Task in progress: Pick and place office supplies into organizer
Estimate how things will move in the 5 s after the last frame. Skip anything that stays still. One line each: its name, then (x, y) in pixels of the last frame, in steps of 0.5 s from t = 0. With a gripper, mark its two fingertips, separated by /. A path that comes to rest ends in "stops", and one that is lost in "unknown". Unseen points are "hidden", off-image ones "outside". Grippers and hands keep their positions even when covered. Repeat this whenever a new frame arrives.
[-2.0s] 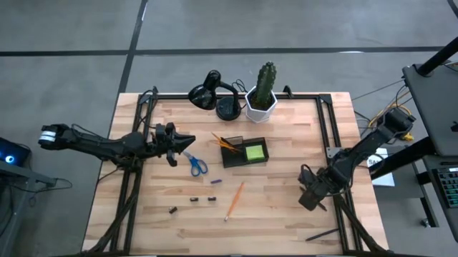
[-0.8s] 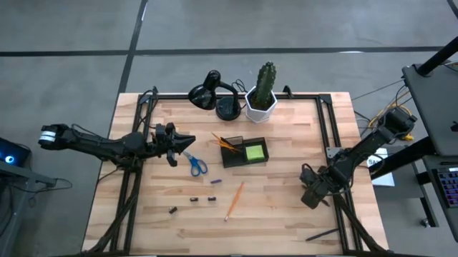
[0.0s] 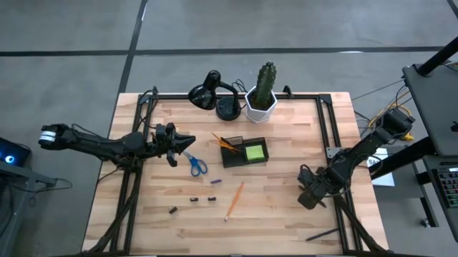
black pen: (313, 196) (307, 197) (287, 183) (267, 168) (250, 154) (237, 139) (233, 134) (234, 136) (235, 139) (231, 143) (230, 143)
robot's right gripper: (306, 192)/(307, 192) (301, 193)/(301, 192) (285, 188)/(285, 188) (260, 169)/(260, 169) (249, 142)/(249, 142) (236, 129)/(236, 128) (230, 130)/(230, 129) (233, 134)/(233, 133) (233, 136)/(233, 136) (233, 137)/(234, 134) (233, 131)/(235, 128)

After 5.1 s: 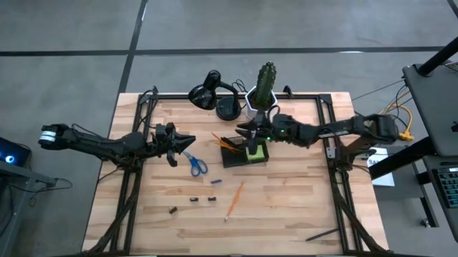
black pen: (322, 235) (322, 235) (322, 235) (322, 235) hidden hidden hidden hidden hidden hidden (279, 198)
robot's right gripper: (235, 130)/(236, 127) (257, 152)/(257, 145) (287, 196)/(285, 188) (321, 231)/(319, 222) (326, 247)/(321, 236) (323, 247)/(319, 238) (321, 243)/(319, 235) (319, 239)/(317, 236) (318, 237)/(318, 236) (306, 223)/(306, 222) (275, 197)/(275, 197)

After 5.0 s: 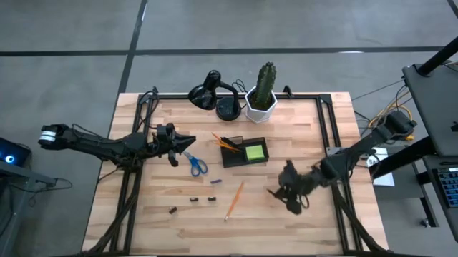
black pen: (279, 198) (259, 171) (255, 152) (251, 133) (243, 135) (235, 137) (233, 141) (233, 143) stops
robot's right gripper: (275, 197)/(275, 197) (257, 170)/(257, 170) (254, 149)/(254, 149) (251, 130)/(251, 130) (239, 127)/(239, 127) (232, 132)/(232, 132) (230, 140)/(230, 139) (232, 143)/(232, 142) (231, 144)/(231, 143) (229, 143)/(229, 141) (226, 142)/(227, 138)

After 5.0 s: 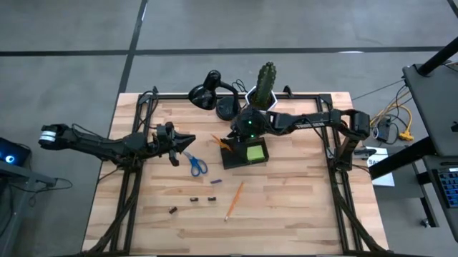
robot's left gripper: (195, 136)/(195, 137) (195, 136)/(195, 137) (195, 136)/(195, 137) (195, 136)/(195, 137) (195, 136)/(195, 137) (200, 141)/(200, 146) (204, 159)/(203, 165) (207, 169)/(206, 175) (188, 178)/(190, 183) (172, 200)/(175, 205) (170, 206)/(174, 210)
robot's right gripper: (226, 142)/(227, 138) (229, 141)/(229, 136) (247, 135)/(247, 131) (275, 140)/(275, 136) (284, 137)/(284, 135) stops

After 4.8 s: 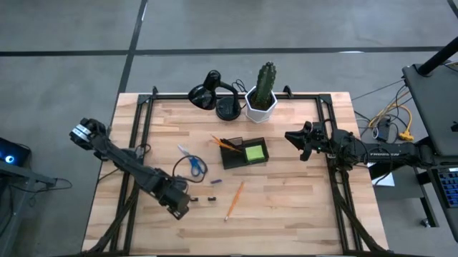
robot's left gripper: (172, 206)/(176, 210) (171, 208)/(174, 212) (170, 209)/(173, 213) (169, 208)/(172, 212) (170, 209)/(173, 213) (171, 209)/(172, 212) (172, 212)/(172, 212) (177, 207)/(177, 207) (207, 181)/(207, 181) (229, 165)/(229, 165) (235, 161)/(235, 161)

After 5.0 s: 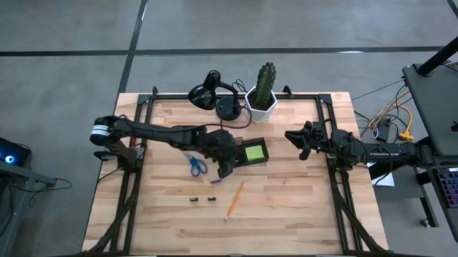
robot's left gripper: (235, 161)/(235, 161) (235, 159)/(235, 159) (230, 157)/(230, 157) (229, 159)/(229, 159) (229, 160)/(229, 160) (225, 163)/(225, 163) (225, 163)/(225, 163) (225, 162)/(226, 164) (225, 163)/(225, 166) (214, 173)/(213, 177) (198, 193)/(198, 197)

